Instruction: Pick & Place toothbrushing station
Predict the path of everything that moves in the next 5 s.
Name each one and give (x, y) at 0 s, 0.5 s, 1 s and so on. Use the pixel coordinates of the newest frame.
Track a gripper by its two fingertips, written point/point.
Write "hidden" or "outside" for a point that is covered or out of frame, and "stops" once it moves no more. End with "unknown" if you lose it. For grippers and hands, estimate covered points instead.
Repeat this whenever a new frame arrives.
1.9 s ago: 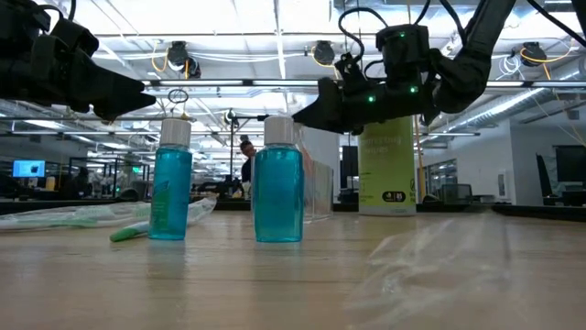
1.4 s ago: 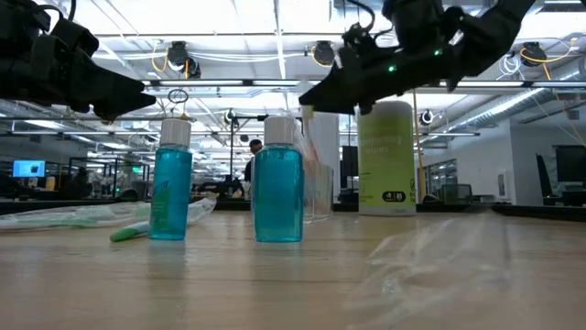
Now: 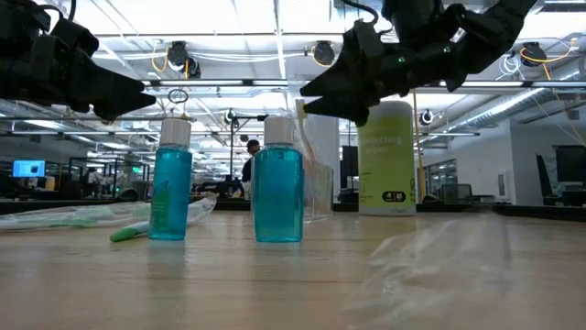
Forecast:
clear plastic holder: (303, 191) (303, 191) (303, 191) (301, 191) (291, 191) (286, 191) stops
wrapped orange toothbrush: (309, 149) (306, 162) (306, 163) (304, 163) (297, 163) stops
robot's right gripper: (302, 91)/(305, 105) (294, 113)/(302, 120) (341, 142)/(339, 150) (334, 190)/(341, 188) (328, 184)/(337, 182) (317, 163)/(326, 161) (319, 88)/(318, 98) (322, 112)/(314, 128) (297, 118)/(287, 136) (290, 134)/(278, 142) (286, 138)/(274, 143)

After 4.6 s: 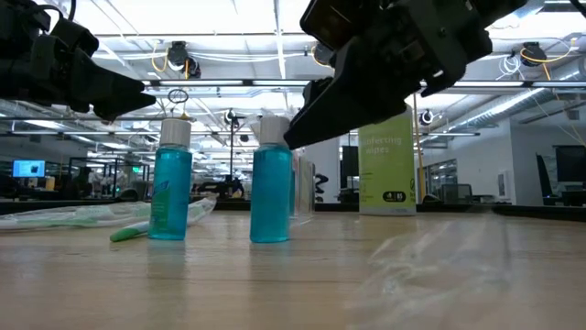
blue mouthwash bottle: (272, 182) (269, 182) (270, 182) (277, 182) (280, 182) (280, 182) (270, 108) (283, 87) (301, 120) (302, 135) (301, 160)
robot's right gripper: (290, 139)/(278, 146) (283, 133)/(271, 138) (277, 126)/(266, 131) (275, 127)/(267, 131) (275, 127)/(267, 131) (275, 129)/(270, 132) (270, 63)/(267, 68) (284, 53)/(283, 56) (298, 95)/(298, 97) (300, 105)/(300, 107) (293, 130)/(293, 131)

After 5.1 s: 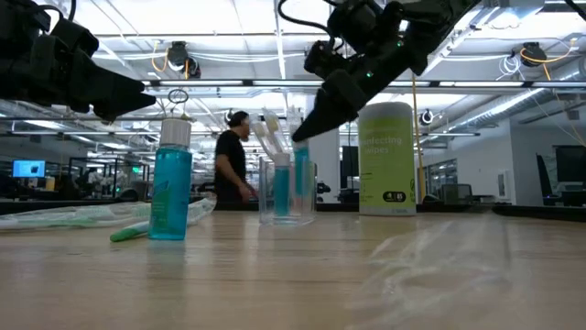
blue mouthwash bottle: (301, 166) (301, 173) (301, 180) stops
robot's left gripper: (156, 100)/(144, 89) (156, 100)/(144, 89) (156, 100)/(144, 89) (156, 100)/(144, 89) (156, 100)/(144, 89) (156, 100)/(144, 89) (156, 100)/(144, 89) (156, 93)/(145, 76) (155, 86)/(141, 55) (159, 81)/(128, 53) (192, 109)/(143, 87)
robot's right gripper: (296, 137)/(296, 137) (293, 143)/(293, 143) (294, 148)/(294, 149) (297, 154)/(298, 155) (297, 154)/(298, 154) (298, 121)/(299, 123) (347, 80)/(345, 87) (393, 57)/(390, 66) (404, 61)/(400, 69) stops

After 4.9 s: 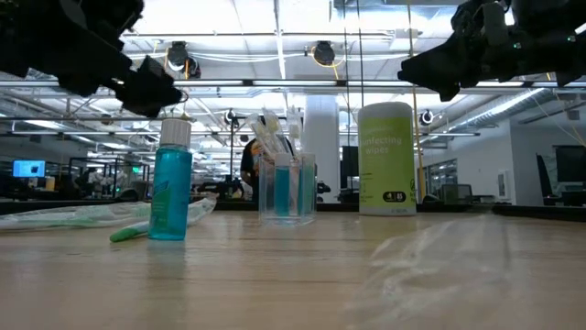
blue mouthwash bottle: (171, 182) (171, 182) (171, 182) (179, 172) (199, 153) (259, 97) (277, 91) (285, 124) (289, 151) (287, 165) (287, 170)
robot's left gripper: (182, 96)/(134, 70) (202, 153)/(154, 140) (201, 146)/(165, 136) (196, 145)/(177, 139) (215, 119)/(198, 114) (257, 72)/(255, 65) (276, 71)/(277, 69) (286, 112)/(288, 110) (290, 128)/(291, 126) (290, 144)/(290, 142) (290, 151)/(291, 149)

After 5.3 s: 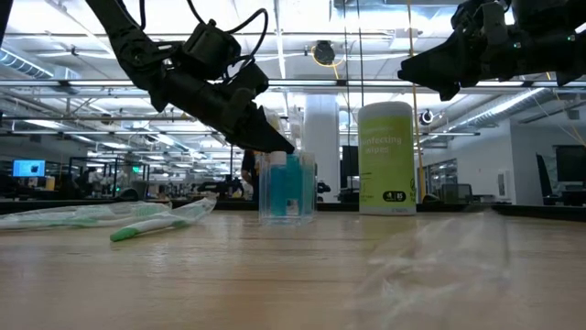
blue mouthwash bottle: (287, 171) (287, 179) (287, 184) stops
wrapped green toothbrush: (95, 213) (95, 213) (95, 213) (95, 213) (95, 213) (95, 213) (96, 212) (97, 211) (166, 145) (235, 78) (290, 57)
robot's left gripper: (290, 151)/(291, 149) (290, 151)/(292, 148) (280, 97)/(281, 90) (174, 145)/(183, 139) (139, 199)/(154, 202) (111, 211)/(128, 217) (111, 214)/(125, 218) (133, 215)/(134, 215) (204, 150)/(204, 150) (269, 5)/(269, 4) (304, 3)/(304, 3)

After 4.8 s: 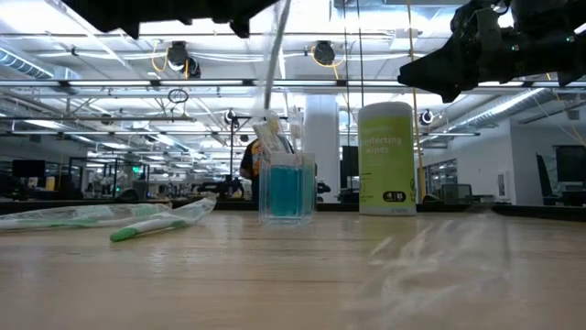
wrapped green toothbrush: (277, 39) (309, 84) (313, 117) (311, 127) (309, 136) (310, 138) (310, 144) stops
robot's left gripper: outside (318, 42)/(318, 41) (325, 83)/(325, 82) (321, 106)/(321, 105) (318, 114)/(319, 113) (320, 100)/(323, 94) (311, 81)/(319, 62) (219, 127)/(225, 118) (158, 175)/(165, 173) (145, 227)/(151, 229) (138, 232)/(142, 234)

